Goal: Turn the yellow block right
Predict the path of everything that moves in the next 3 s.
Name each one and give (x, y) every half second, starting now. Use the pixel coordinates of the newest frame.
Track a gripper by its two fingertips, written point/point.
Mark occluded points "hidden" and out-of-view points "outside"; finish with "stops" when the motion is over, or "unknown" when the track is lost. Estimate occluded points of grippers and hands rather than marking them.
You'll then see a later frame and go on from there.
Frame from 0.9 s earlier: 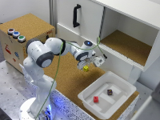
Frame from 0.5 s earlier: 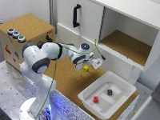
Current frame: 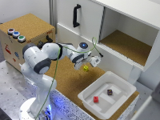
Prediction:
yellow block: (86, 68) (86, 68) (86, 68) (86, 68) (86, 68) (86, 65) (86, 64)
gripper: (85, 62)/(80, 68) (87, 63)/(82, 68) (89, 63)/(84, 68) (88, 65)/(85, 67) (88, 65)/(86, 66) (89, 62)/(86, 63) (90, 62)/(87, 62)

